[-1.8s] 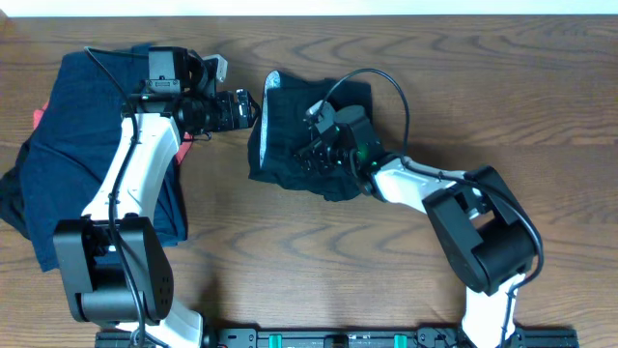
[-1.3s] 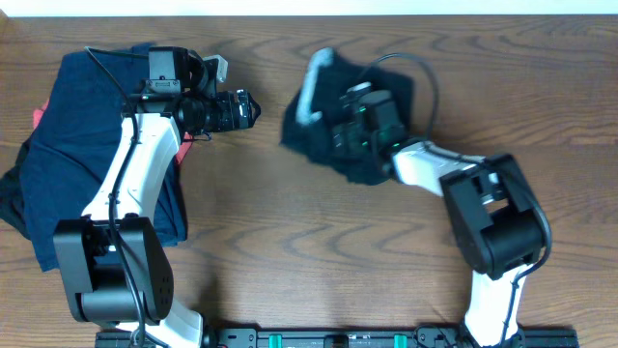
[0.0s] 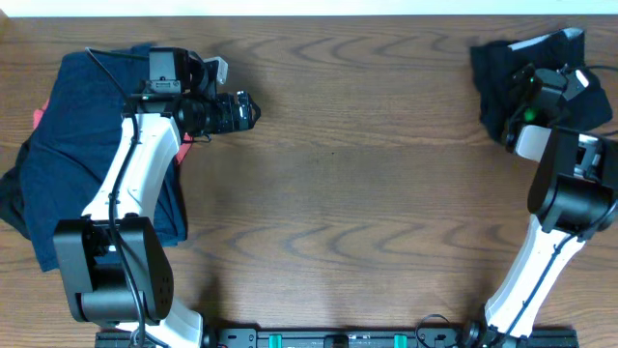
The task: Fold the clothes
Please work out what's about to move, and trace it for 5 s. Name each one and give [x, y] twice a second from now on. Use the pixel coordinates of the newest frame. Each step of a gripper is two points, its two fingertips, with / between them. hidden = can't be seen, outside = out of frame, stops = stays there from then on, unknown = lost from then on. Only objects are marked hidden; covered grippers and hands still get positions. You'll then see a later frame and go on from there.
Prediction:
folded black shorts: [541, 85] [541, 84] [541, 82] [541, 82] [542, 81] [545, 69] stops
robot's right gripper: [534, 67]/[559, 98] [533, 56]/[565, 83] [556, 17]/[602, 42] [511, 93]/[544, 107] [506, 118]/[534, 131] [506, 104]/[533, 118] [498, 100]/[525, 113] [512, 60]/[548, 73] [482, 52]/[533, 38] [479, 79]/[534, 56] [483, 132]/[544, 129]

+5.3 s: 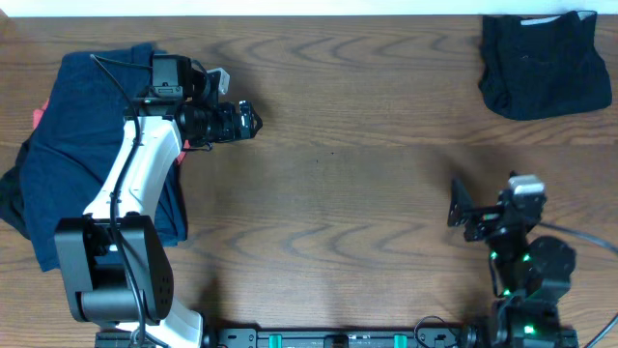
robot's left gripper: [223, 130]/[260, 124] [223, 130]/[260, 124] [223, 130]/[260, 124] [223, 130]/[260, 123] [236, 95]/[275, 112] [230, 114]/[272, 151] [207, 170]/[255, 194] [178, 190]/[229, 196] [170, 194]/[222, 197] stops
robot's right gripper: [456, 178]/[509, 175] [449, 196]/[500, 192] stops

